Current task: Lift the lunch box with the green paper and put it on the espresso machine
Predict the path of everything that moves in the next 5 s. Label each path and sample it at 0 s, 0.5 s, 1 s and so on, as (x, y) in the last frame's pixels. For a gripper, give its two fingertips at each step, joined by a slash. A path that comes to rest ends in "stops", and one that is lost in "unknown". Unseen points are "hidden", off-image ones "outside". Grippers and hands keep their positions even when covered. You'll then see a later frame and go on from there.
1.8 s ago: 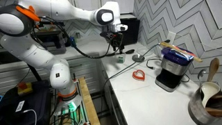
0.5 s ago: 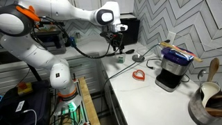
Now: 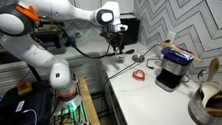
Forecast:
clear lunch box with green paper: (120, 58) (120, 58) (120, 58) (120, 58) (120, 58) (120, 58) (120, 57) (121, 55) (123, 54) (125, 62) (128, 70)
gripper: (121, 54)/(115, 51) (121, 54)/(115, 51) (121, 54)/(115, 51) (120, 56)/(113, 53) (124, 57)/(117, 54) (128, 59)/(121, 56) (125, 60)/(122, 59) (125, 55)/(124, 55) (123, 52)/(122, 51) (113, 58)/(113, 57) (119, 65)/(119, 64)

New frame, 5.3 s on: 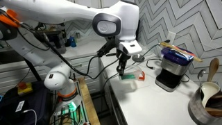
clear lunch box with green paper: (129, 75) (134, 78) (142, 82) (147, 84) (155, 83) (160, 81) (162, 80) (165, 80) (168, 79) (169, 79) (170, 80)
gripper: (121, 76)/(122, 75) (122, 78)/(123, 76) (130, 81)/(132, 80) (134, 82)/(135, 81) (138, 79)/(140, 79) (144, 78)/(145, 78) (147, 76)/(149, 76) (150, 77)/(152, 76) (154, 76)/(156, 75) (155, 74)/(156, 73) (153, 75)/(158, 74)

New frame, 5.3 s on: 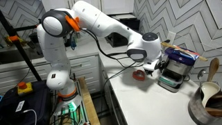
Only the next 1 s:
gripper: (152, 76)/(160, 73) (150, 73)/(162, 68) (135, 70)/(145, 64)

